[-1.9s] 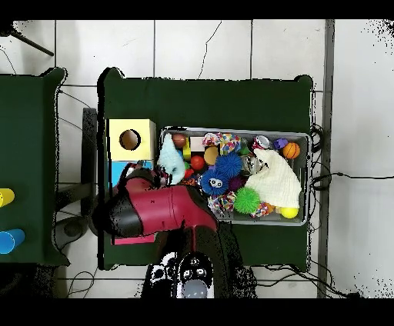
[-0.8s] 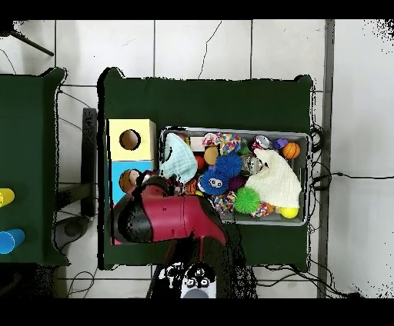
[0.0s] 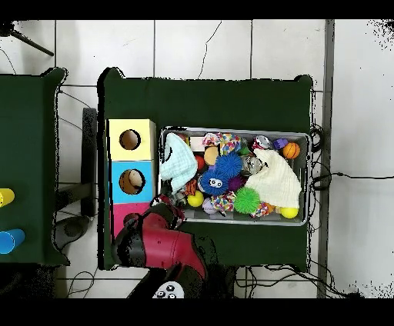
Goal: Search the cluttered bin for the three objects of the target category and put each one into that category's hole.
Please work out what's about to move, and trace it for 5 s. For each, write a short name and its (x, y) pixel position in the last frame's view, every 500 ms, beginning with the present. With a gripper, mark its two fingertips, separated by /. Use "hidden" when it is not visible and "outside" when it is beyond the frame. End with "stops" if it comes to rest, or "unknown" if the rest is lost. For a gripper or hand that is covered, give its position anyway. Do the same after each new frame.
gripper: (176, 192)/(185, 201) (197, 199)/(205, 208) (210, 198)/(217, 208) (213, 195)/(220, 205) (212, 188)/(219, 198) (207, 183)/(214, 193) (198, 177)/(205, 187) (194, 174)/(201, 184) (191, 175)/(197, 184) (182, 174)/(188, 184) (178, 172)/(184, 182)

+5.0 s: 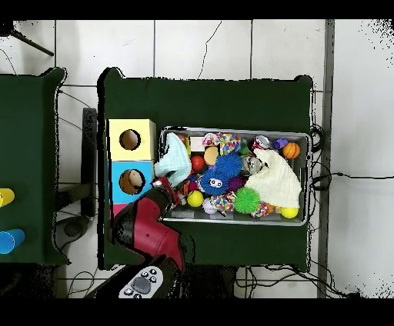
gripper: (178, 172)/(184, 182) (177, 170)/(183, 181) (175, 174)/(181, 184) (174, 180)/(180, 191) (177, 192)/(183, 203) (186, 195)/(190, 206) (185, 197)/(190, 208) (185, 197)/(189, 208) (183, 196)/(188, 206) (176, 196)/(181, 207) (183, 195)/(188, 206)

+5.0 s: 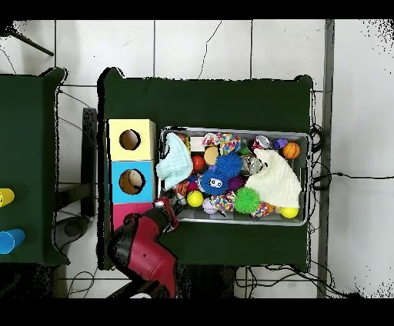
orange striped tiger plush: (182, 187) (182, 187) (182, 187) (182, 187) (182, 187) (182, 186) (181, 185) (180, 184) (180, 183) (179, 183) (175, 182)
gripper: (180, 195)/(185, 206) (192, 195)/(196, 206) (190, 192)/(194, 203) (185, 189)/(189, 200) (185, 189)/(189, 200) (183, 188)/(188, 199) (182, 185)/(188, 195) (182, 184)/(187, 194) (183, 188)/(183, 188) (183, 187)/(183, 187) (176, 184)/(176, 184)

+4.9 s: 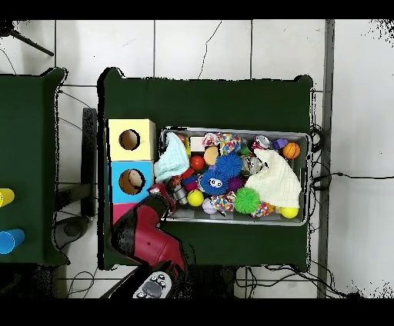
orange striped tiger plush: (175, 181) (174, 182) (170, 190) (166, 203) (162, 205) (141, 212) (135, 211) (132, 212) (127, 211) (126, 211) (127, 215)
gripper: (176, 184)/(176, 184) (174, 185)/(174, 185) (170, 193)/(170, 193) (168, 211)/(168, 211) (163, 211)/(163, 211) (143, 217)/(143, 217) (137, 217)/(137, 217) (134, 217)/(134, 217) (128, 218)/(128, 218) (127, 218)/(127, 218) (129, 221)/(129, 221)

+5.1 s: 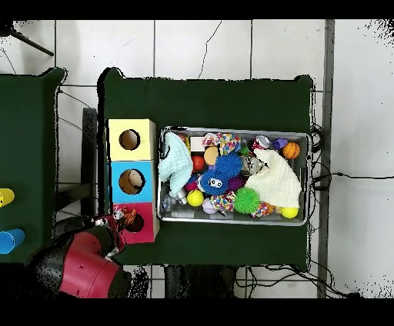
orange striped tiger plush: (127, 216) (129, 219) (132, 222) (132, 224) stops
gripper: (129, 222)/(129, 222) (130, 225)/(130, 225) (133, 229)/(133, 229) (133, 230)/(135, 234) (132, 226)/(137, 238) (133, 229)/(138, 242) (130, 231)/(135, 244) (131, 225)/(134, 232) (131, 224)/(131, 224) (130, 221)/(130, 221) (132, 219)/(132, 219)

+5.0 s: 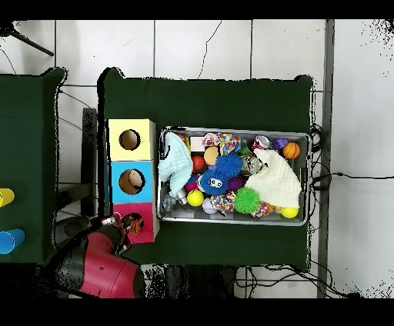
orange striped tiger plush: (134, 226) (134, 226) (134, 224) (135, 224) (135, 224) (133, 223) (132, 223) hidden hidden (127, 227) (122, 234)
gripper: (132, 219)/(132, 219) (132, 220)/(132, 220) (138, 215)/(138, 215) (140, 214)/(140, 214) (138, 215)/(138, 215) (136, 218)/(136, 218) (138, 219)/(138, 219) (147, 216)/(147, 216) (145, 217)/(145, 217) (140, 226)/(140, 226) (134, 240)/(134, 240)

